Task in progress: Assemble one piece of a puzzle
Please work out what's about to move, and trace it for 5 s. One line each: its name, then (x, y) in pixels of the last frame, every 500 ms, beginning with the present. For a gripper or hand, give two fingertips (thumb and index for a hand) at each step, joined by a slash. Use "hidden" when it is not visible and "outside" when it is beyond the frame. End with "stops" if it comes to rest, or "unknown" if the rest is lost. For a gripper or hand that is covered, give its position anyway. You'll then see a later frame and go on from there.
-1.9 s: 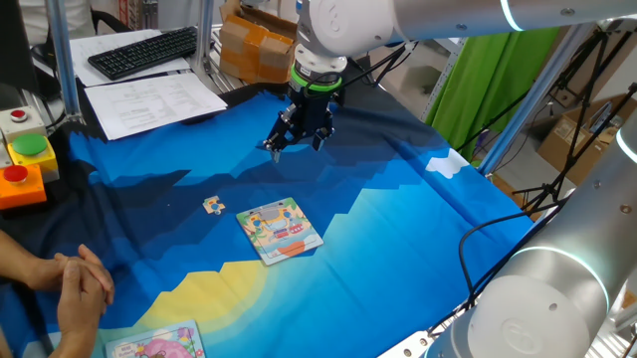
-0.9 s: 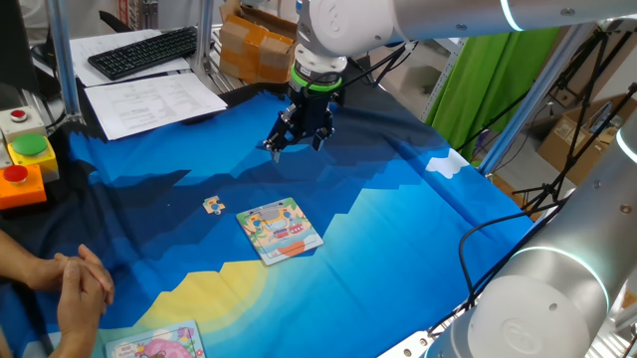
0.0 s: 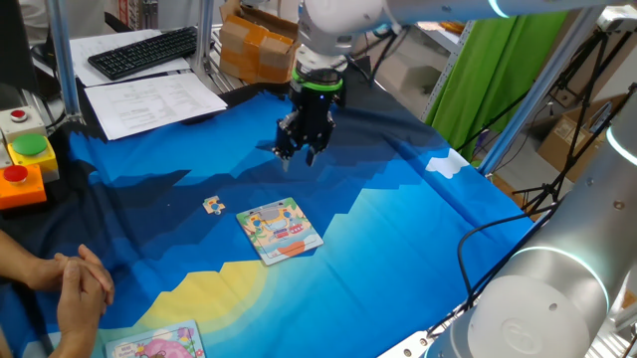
gripper: (284, 169)/(306, 165) (292, 170)/(296, 170) (276, 174)/(276, 174) (250, 173)/(250, 173) (236, 180)/(236, 180) (236, 181)/(236, 181) (236, 181)/(236, 181) (236, 181)/(236, 181) (229, 184)/(242, 181) (210, 190)/(235, 184) (204, 195)/(228, 189)

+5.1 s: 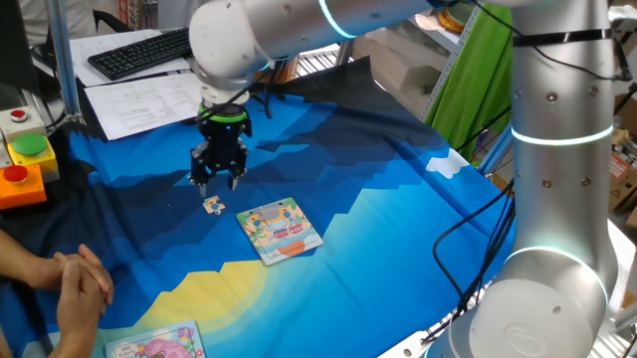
colorful jigsaw piece: (214, 206) (214, 206) (214, 206) (215, 206) (215, 206) (214, 206) (214, 206) (215, 206) (215, 206) (215, 203) (222, 194)
hand on the left: (57, 255)/(108, 290) (57, 255)/(108, 290) (57, 255)/(108, 290) (57, 255)/(108, 290) (57, 255)/(108, 290) (57, 255)/(108, 290) (57, 255)/(108, 290) (57, 255)/(108, 290) (57, 255)/(108, 290) (63, 257)/(112, 289) (97, 269)/(129, 282)
hand on the right: (72, 262)/(82, 247) (71, 262)/(82, 247) (70, 262)/(82, 247) (70, 262)/(82, 247) (70, 262)/(82, 247) (70, 262)/(82, 247) (70, 262)/(82, 247) (70, 262)/(82, 247) (70, 262)/(82, 247) (70, 262)/(84, 247) (74, 262)/(96, 247)
gripper: (203, 195)/(227, 190) (202, 202)/(226, 196) (201, 206)/(225, 199) (203, 207)/(221, 202) (205, 208)/(220, 203) (204, 209)/(221, 203) (201, 212)/(224, 204) (205, 211)/(221, 206) (206, 211)/(220, 206) (207, 207)/(221, 202) (215, 198)/(229, 193)

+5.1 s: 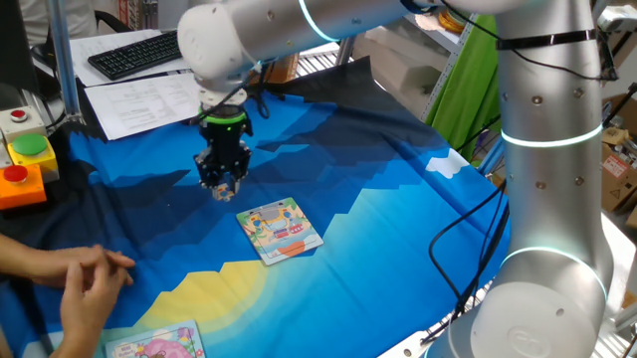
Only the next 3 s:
colorful jigsaw piece: (223, 192) (228, 206) (234, 223) (237, 233) (235, 235) (209, 215) (203, 216)
hand on the left: (104, 271)/(132, 280) (129, 248)/(153, 254) (161, 219)/(179, 220) (189, 210)/(202, 205) (232, 248)/(244, 228) (207, 216)/(219, 210) (192, 221)/(212, 215)
hand on the right: (75, 263)/(99, 248) (80, 265)/(101, 253) (86, 268)/(104, 259) (89, 270)/(105, 263) (89, 271)/(101, 266) stops
second person's hand: outside outside outside outside outside (161, 26)/(176, 30) (172, 33)/(188, 39)
gripper: (218, 196)/(232, 191) (233, 199)/(247, 194) (242, 197)/(256, 192) (252, 196)/(253, 195) stops

